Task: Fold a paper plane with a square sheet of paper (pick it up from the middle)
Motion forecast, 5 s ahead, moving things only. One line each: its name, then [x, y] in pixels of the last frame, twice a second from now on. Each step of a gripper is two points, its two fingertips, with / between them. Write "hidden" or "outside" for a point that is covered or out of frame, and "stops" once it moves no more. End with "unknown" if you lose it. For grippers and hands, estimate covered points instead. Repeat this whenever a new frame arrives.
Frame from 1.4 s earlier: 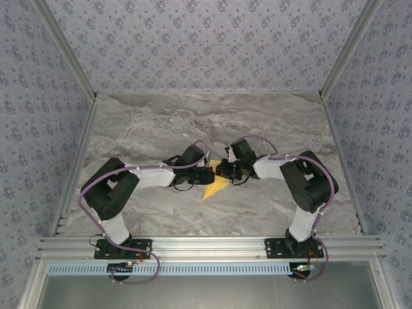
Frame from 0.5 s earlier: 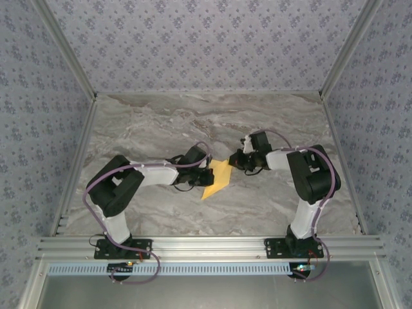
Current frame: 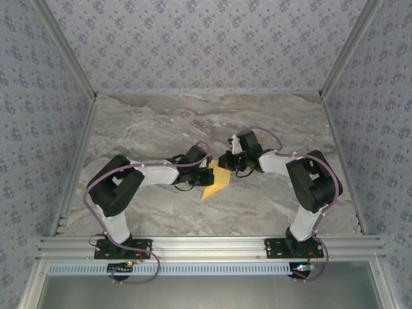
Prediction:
robot's left gripper: [211, 182]/[212, 182] [212, 182]/[212, 182] [212, 182]/[212, 182] [212, 182]/[212, 182] [215, 180]/[218, 180] [210, 187]/[212, 187] [208, 190]/[209, 189] [210, 190]/[213, 189] [207, 192]/[210, 191] [206, 193]/[208, 192] [204, 193]/[205, 193]
robot's right gripper: [218, 164]/[218, 164] [225, 163]/[225, 163] [221, 163]/[221, 163] [217, 175]/[217, 175] stops

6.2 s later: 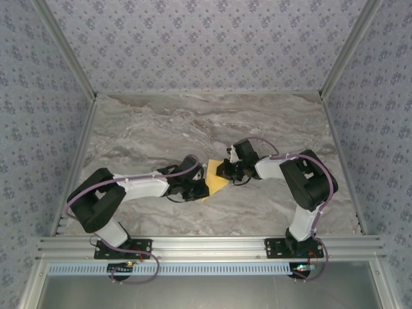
robot's left gripper: [205, 196]/[207, 195] [204, 197]/[206, 196] [203, 198]/[205, 197] [209, 185]/[209, 184] [205, 193]/[205, 193] [204, 194]/[205, 194] [204, 194]/[205, 194] [204, 194]/[204, 194] [204, 194]/[204, 194] [204, 194]/[204, 194] [207, 188]/[209, 187]
robot's right gripper: [216, 175]/[216, 175] [216, 175]/[216, 175] [216, 175]/[216, 175] [216, 175]/[216, 175] [216, 175]/[216, 175] [216, 175]/[216, 175] [207, 184]/[207, 184] [208, 185]/[208, 185] [213, 177]/[213, 177] [221, 163]/[221, 163] [224, 169]/[224, 169]

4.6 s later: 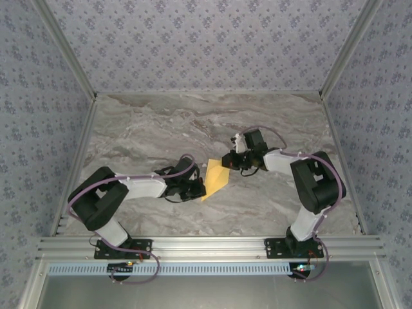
robot's left gripper: [204, 194]/[204, 194] [210, 183]/[213, 183] [211, 182]/[212, 182] [207, 184]/[208, 184] [207, 185]/[207, 185] [207, 185]/[208, 185] [209, 185]/[209, 185] [210, 189]/[211, 189] [205, 194]/[206, 194] [202, 201]/[202, 201] [197, 205]/[198, 205]
robot's right gripper: [220, 164]/[220, 164] [224, 169]/[224, 169] [220, 169]/[220, 169] [214, 170]/[214, 170] [222, 164]/[222, 164] [220, 162]/[220, 162] [211, 177]/[211, 177] stops

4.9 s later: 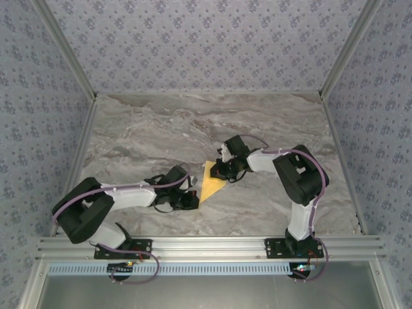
yellow paper sheet: [213, 178] [213, 178] [213, 178] [212, 167] [210, 149] [207, 147] [199, 146] [190, 160] [192, 171] stops
robot's left gripper: [198, 206]/[198, 206] [181, 175]/[195, 172] [173, 174]/[191, 167] [177, 177]/[193, 167] [194, 172]/[203, 160] [202, 160]/[204, 155] [193, 154]/[195, 154] [182, 163]/[185, 165] [184, 165]/[206, 167] [145, 172]/[165, 161] [142, 177]/[161, 164]
robot's right gripper: [210, 177]/[210, 177] [213, 159]/[221, 163] [214, 172]/[220, 175] [210, 169]/[211, 169] [212, 142]/[212, 142] [210, 140]/[210, 140] [224, 147]/[231, 153] [245, 159]/[260, 166] [246, 165]/[260, 171] [193, 176]/[200, 176] [189, 180]/[196, 179]

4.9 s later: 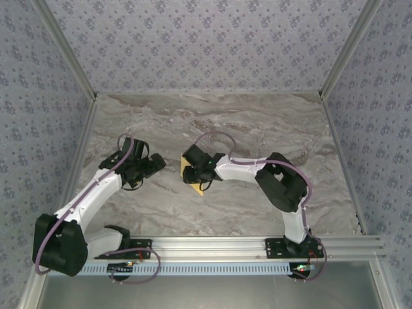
yellow paper sheet: [192, 171] [208, 176] [209, 175] [209, 175] [210, 174] [210, 174] [209, 173] [208, 170] [208, 170] [207, 172] [206, 175]
robot's left gripper: [141, 178]/[160, 165] [149, 177]/[167, 164] [169, 180]/[185, 169] [190, 185]/[200, 177] [197, 182]/[204, 176] [201, 180]/[206, 175] [208, 175]/[209, 174] [210, 173]/[210, 172] [209, 173]/[210, 173] [206, 174]/[209, 171] [182, 169]/[191, 159]
robot's right gripper: [187, 178]/[193, 178] [208, 185]/[213, 182] [212, 177]/[218, 177] [216, 178]/[220, 178] [217, 176]/[221, 178] [217, 176]/[221, 178] [214, 175]/[222, 176] [215, 189]/[223, 181] [214, 185]/[218, 179] [215, 179]/[215, 179] [211, 181]/[211, 181]

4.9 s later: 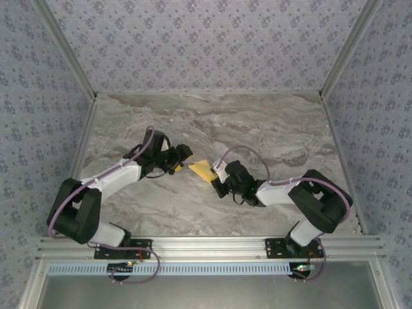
robot's left gripper: [183, 165]/[192, 155] [191, 178]/[197, 172] [198, 179]/[202, 175] [203, 175]/[205, 172] [203, 176]/[205, 174] [203, 176]/[205, 174] [206, 178]/[208, 176] stops
robot's right gripper: [212, 180]/[212, 180] [209, 182]/[209, 182] [208, 182]/[208, 182] [207, 182]/[207, 182] [208, 183]/[211, 183] [210, 186]/[210, 186] [208, 186]/[209, 186] [210, 186]/[212, 186] [211, 189]/[211, 189] stops

